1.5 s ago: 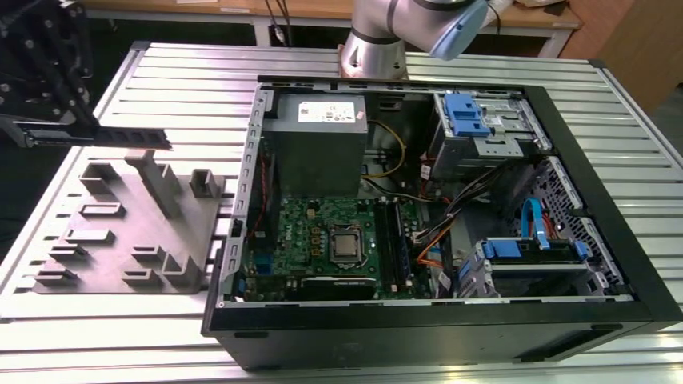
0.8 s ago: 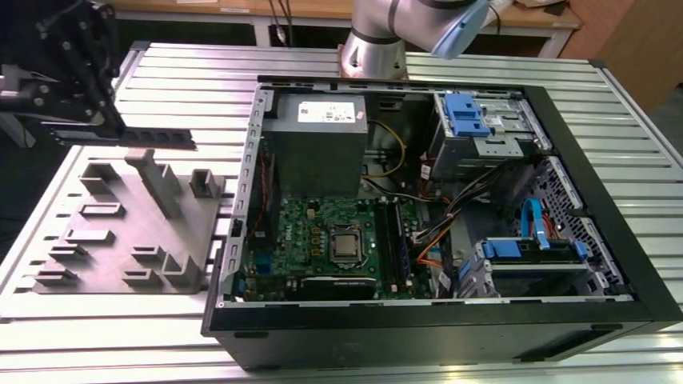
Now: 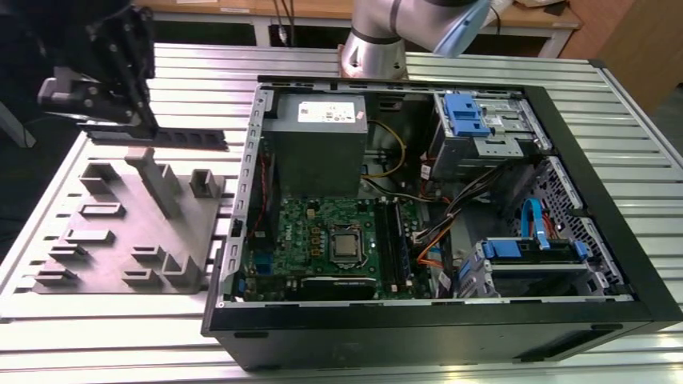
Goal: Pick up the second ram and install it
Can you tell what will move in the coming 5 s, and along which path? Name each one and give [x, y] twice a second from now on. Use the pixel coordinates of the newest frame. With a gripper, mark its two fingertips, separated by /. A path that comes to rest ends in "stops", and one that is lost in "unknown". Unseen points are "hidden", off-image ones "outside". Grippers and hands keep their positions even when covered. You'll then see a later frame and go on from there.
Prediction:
RAM stick: [155, 138] [178, 138] [202, 138] [226, 138] [249, 139] [271, 140] [291, 140] [311, 140] [332, 142] [351, 142] [365, 144]
gripper: [150, 133]/[150, 133] [174, 133]/[174, 133] [198, 134]/[198, 134] [221, 135]/[221, 135] [245, 135]/[245, 135] [267, 136]/[267, 136] [288, 136]/[288, 136] [308, 137]/[308, 137] [327, 137]/[327, 137] [346, 138]/[346, 138] [362, 140]/[362, 140]

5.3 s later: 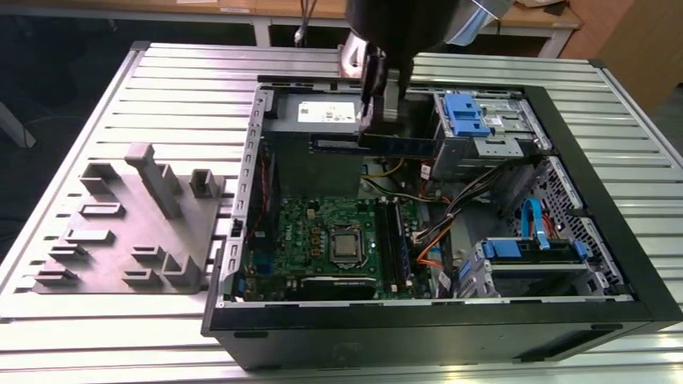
RAM stick: [374, 145] [375, 151] [376, 157] [378, 163] [379, 168] [378, 172] [378, 177] [378, 181] [378, 184] stops
gripper: [370, 142]/[370, 142] [375, 148]/[375, 148] [376, 154]/[376, 154] [376, 160]/[376, 160] [375, 165]/[375, 165] [375, 170]/[375, 170] [374, 174]/[374, 174] [374, 179]/[374, 179] [373, 183]/[373, 183] stops

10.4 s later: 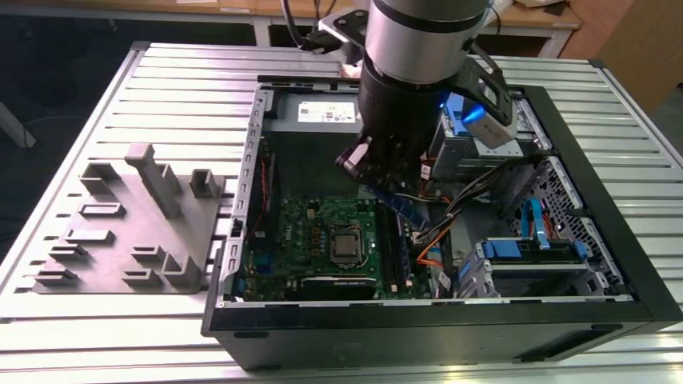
gripper: [380, 186]/[380, 186] [381, 186]/[381, 186] [382, 187]/[382, 187] [383, 187]/[383, 187] [384, 188]/[384, 188] [385, 189]/[385, 189] [386, 190]/[386, 190] [387, 191]/[387, 191] [387, 192]/[387, 192] [388, 192]/[388, 192] [393, 192]/[393, 192]

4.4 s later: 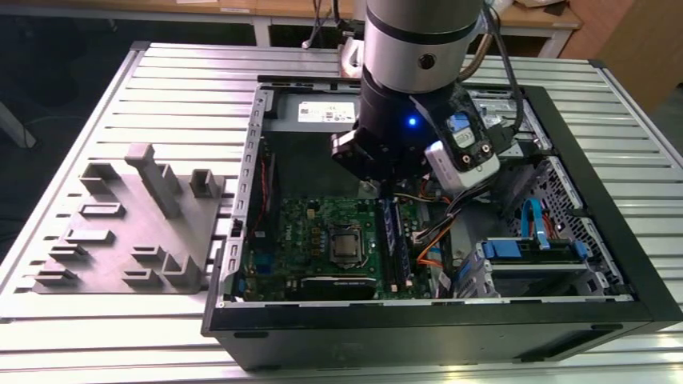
RAM stick: [385, 203] [388, 204] [391, 205] [393, 206] [396, 207] [397, 208] [396, 211] [395, 213] [395, 216] [394, 220] [394, 223]
gripper: [387, 192]/[387, 192] [393, 192]/[393, 192] [395, 191]/[395, 191] [398, 192]/[398, 192] [398, 193]/[398, 193] [397, 197]/[397, 197] [396, 198]/[396, 198] [396, 200]/[396, 200] [395, 203]/[395, 203] [393, 207]/[393, 207] [392, 210]/[392, 210]

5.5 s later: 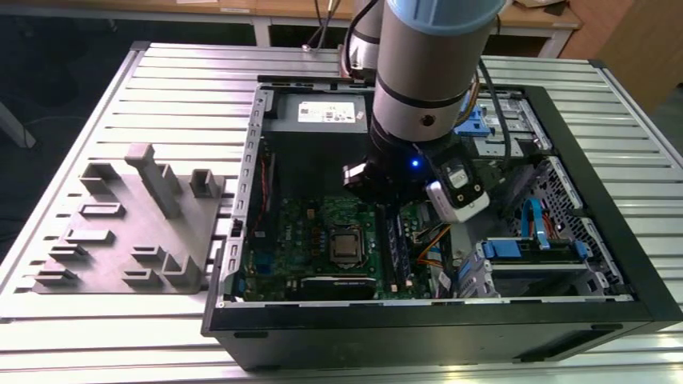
gripper: [392, 213]/[392, 213] [391, 215]/[391, 215] [391, 218]/[391, 218] [393, 219]/[393, 219] [392, 222]/[392, 222] [392, 224]/[392, 224] stops

